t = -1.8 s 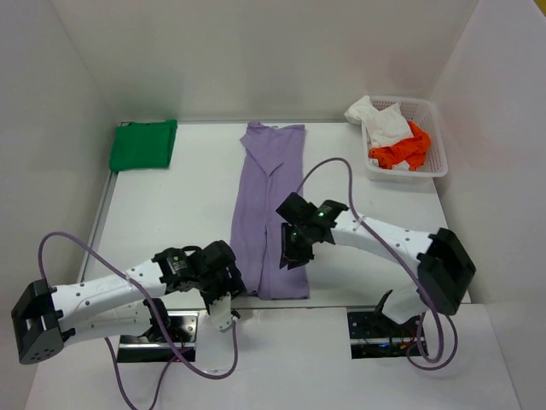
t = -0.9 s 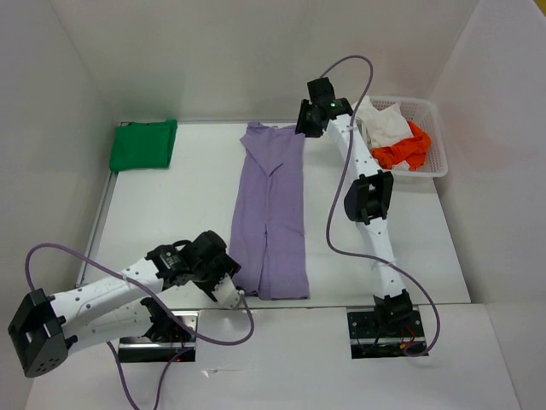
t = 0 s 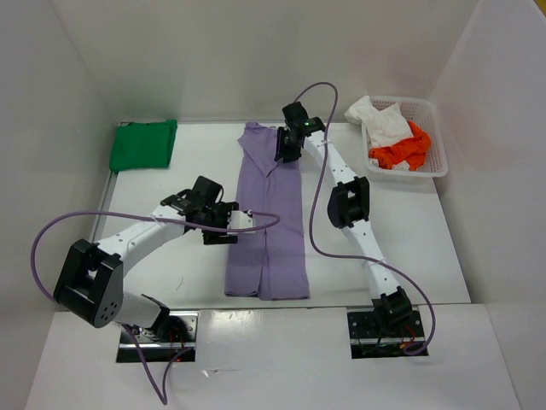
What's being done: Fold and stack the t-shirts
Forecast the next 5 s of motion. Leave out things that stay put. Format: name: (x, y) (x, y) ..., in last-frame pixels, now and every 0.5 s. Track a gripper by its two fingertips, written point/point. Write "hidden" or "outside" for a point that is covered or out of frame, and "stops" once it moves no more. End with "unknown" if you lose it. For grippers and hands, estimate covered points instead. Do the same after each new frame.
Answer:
robot's right gripper: (275, 161)/(282, 162) (274, 157)/(281, 158) (272, 164)/(279, 165) (277, 164)/(277, 164) (276, 149)/(276, 149) (286, 175)/(286, 175) (284, 168)/(289, 168) (282, 144)/(282, 144) (277, 160)/(277, 160) (284, 156)/(284, 156) (285, 148)/(293, 150)

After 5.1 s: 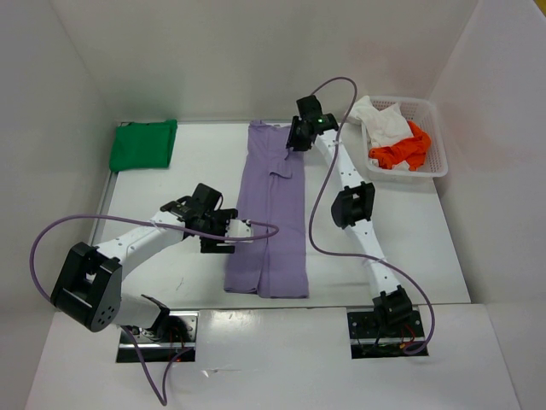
purple t-shirt: (271, 214) (271, 214) (271, 214) (271, 214) (271, 214) (272, 205) (272, 185) (273, 181) stops
robot's left gripper: (224, 227)/(222, 249) (240, 249)/(227, 270) (240, 286)/(219, 295) (241, 286)/(227, 289) (237, 287)/(237, 287) (250, 264)/(250, 264) (246, 202)/(246, 202) (247, 184)/(247, 184) (249, 180)/(249, 180) (241, 166)/(242, 175) (229, 153)/(232, 166)
robot's right gripper: (287, 148)/(292, 150) (299, 147)/(315, 150) (305, 250)/(323, 253) (294, 277)/(313, 281) (295, 287)/(306, 289) (291, 269)/(291, 269) (296, 204)/(296, 204) (299, 184)/(299, 184) (300, 184)/(301, 184) (308, 174)/(312, 176) (296, 183)/(296, 183)

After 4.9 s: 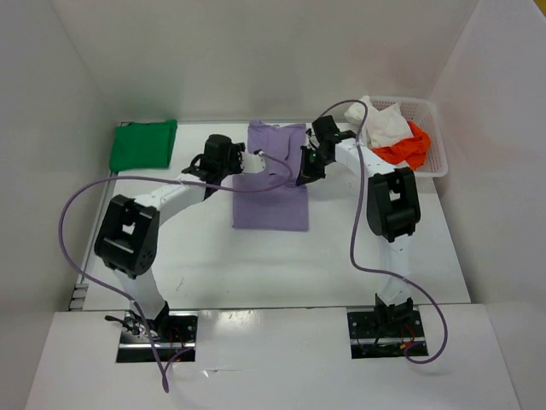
purple t-shirt: (274, 179) (274, 179) (274, 179) (274, 179) (273, 179) (271, 199) (273, 229) (275, 238) (279, 233) (280, 228) (280, 223)
robot's left gripper: (228, 148)/(231, 160) (237, 216)/(231, 234) (243, 216)/(236, 233) (242, 219)/(240, 225) (241, 222)/(241, 222) (240, 244)/(240, 244) (239, 254)/(239, 254) (240, 221)/(240, 221) (251, 198)/(251, 198) (252, 192)/(252, 192) (227, 168)/(235, 175)
robot's right gripper: (297, 184)/(297, 184) (299, 168)/(299, 168) (306, 199)/(318, 202) (296, 227)/(313, 232) (299, 226)/(299, 226) (300, 245)/(300, 245) (296, 274)/(296, 274) (312, 245)/(312, 245) (320, 219)/(320, 219) (319, 196)/(322, 199) (320, 186)/(320, 186)

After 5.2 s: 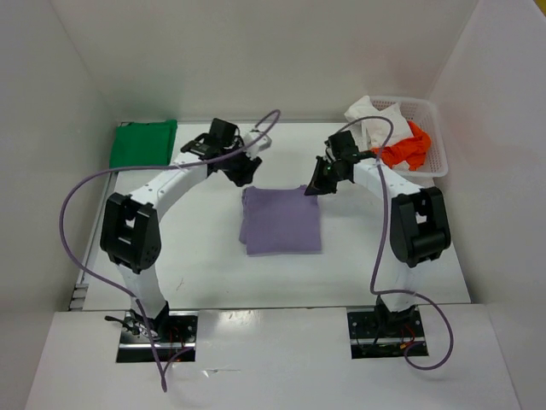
purple t-shirt: (281, 220) (278, 218) (278, 218) (278, 218) (276, 217) (272, 215) (212, 183) (181, 160) (161, 148) (147, 144) (138, 144)
robot's left gripper: (244, 172)/(252, 182) (246, 191)/(253, 198) (239, 182)/(253, 195) (236, 215)/(253, 224) (257, 217)/(263, 220) (252, 213)/(252, 213) (192, 167)/(192, 167) (157, 141)/(157, 141) (134, 131)/(134, 131) (120, 128)/(120, 128) (94, 128)/(107, 131)
robot's right gripper: (306, 193)/(306, 193) (306, 195)/(306, 195) (308, 183)/(309, 183) (316, 188)/(318, 189) (321, 185)/(325, 186) (332, 182)/(336, 183) (336, 180)/(340, 182) (337, 182)/(341, 184) (339, 183)/(343, 184) (336, 185)/(340, 186) (329, 187)/(335, 189)

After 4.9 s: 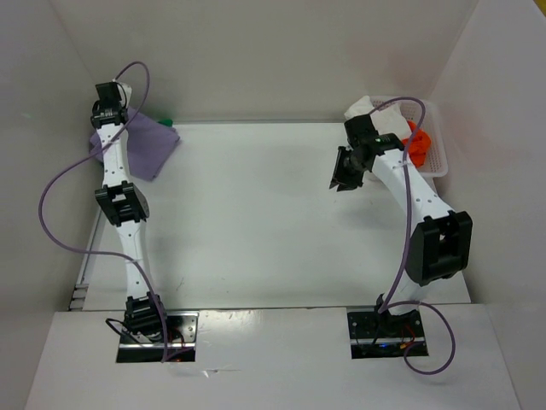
robot's left gripper: (102, 128)/(111, 130) (99, 132)/(115, 136) (174, 120)/(191, 133) (160, 131)/(178, 143) (167, 134)/(178, 141) (172, 139)/(172, 139) (169, 123)/(169, 123) (156, 110)/(169, 116) (171, 117)/(192, 127) (187, 46)/(212, 68) (293, 145)/(298, 166)
robot's right gripper: (331, 187)/(337, 189) (329, 188)/(335, 189) (328, 189)/(335, 191) (327, 193)/(335, 195) (327, 195)/(335, 197) (326, 199)/(334, 201) (324, 194)/(332, 196) (323, 194)/(331, 196) (322, 194)/(330, 196) (380, 122)/(400, 132) (390, 127)/(407, 136)

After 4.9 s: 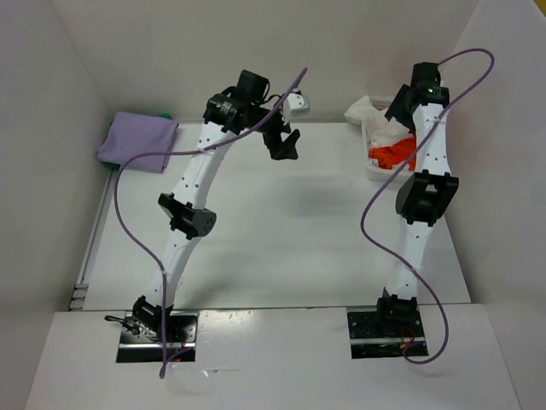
white t-shirt: (382, 126) (382, 126) (381, 124) (386, 131) (388, 133) (387, 118) (400, 108) (369, 128) (338, 148) (308, 180) (288, 240)
orange t-shirt: (404, 149) (404, 149) (402, 148) (409, 164) (410, 171) (402, 157) (419, 151) (412, 161) (404, 170) (398, 178) (397, 178)
robot's left gripper: (292, 133)/(298, 156) (311, 160)/(314, 182) (306, 161)/(311, 182) (297, 136)/(304, 164) (272, 119)/(283, 153) (255, 137)/(270, 162) (246, 135)/(262, 159) (247, 135)/(263, 159) (237, 128)/(256, 151) (207, 125)/(230, 147) (206, 165)/(225, 186)
robot's right gripper: (391, 121)/(409, 130) (389, 126)/(404, 133) (397, 126)/(397, 126) (454, 50)/(454, 50) (418, 86)/(418, 86) (425, 72)/(425, 72) (453, 54)/(453, 54) (440, 48)/(440, 48) (403, 10)/(403, 10) (303, 77)/(311, 77) (300, 181)/(318, 182)

